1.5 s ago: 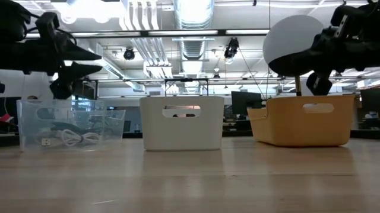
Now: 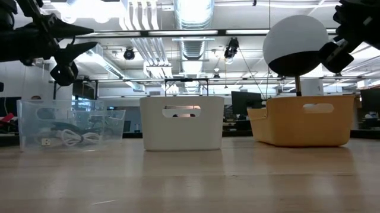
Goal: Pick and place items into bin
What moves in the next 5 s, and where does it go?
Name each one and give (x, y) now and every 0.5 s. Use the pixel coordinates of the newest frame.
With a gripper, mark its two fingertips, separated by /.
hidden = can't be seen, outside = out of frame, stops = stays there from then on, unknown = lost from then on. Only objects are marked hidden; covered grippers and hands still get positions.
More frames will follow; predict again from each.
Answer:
robot's left gripper: (95, 45)/(92, 35) (98, 53)/(95, 44) (99, 58)/(97, 50) (100, 61)/(98, 53) (100, 62)/(98, 53) (100, 62)/(98, 53) (92, 48)/(88, 41) (95, 49)/(91, 46) (95, 51)/(92, 48) stops
robot's right gripper: (341, 2)/(340, 4) (341, 3)/(340, 4) (359, 3)/(358, 4) (313, 13)/(313, 14) (313, 15)/(312, 16) (311, 20)/(310, 21) stops

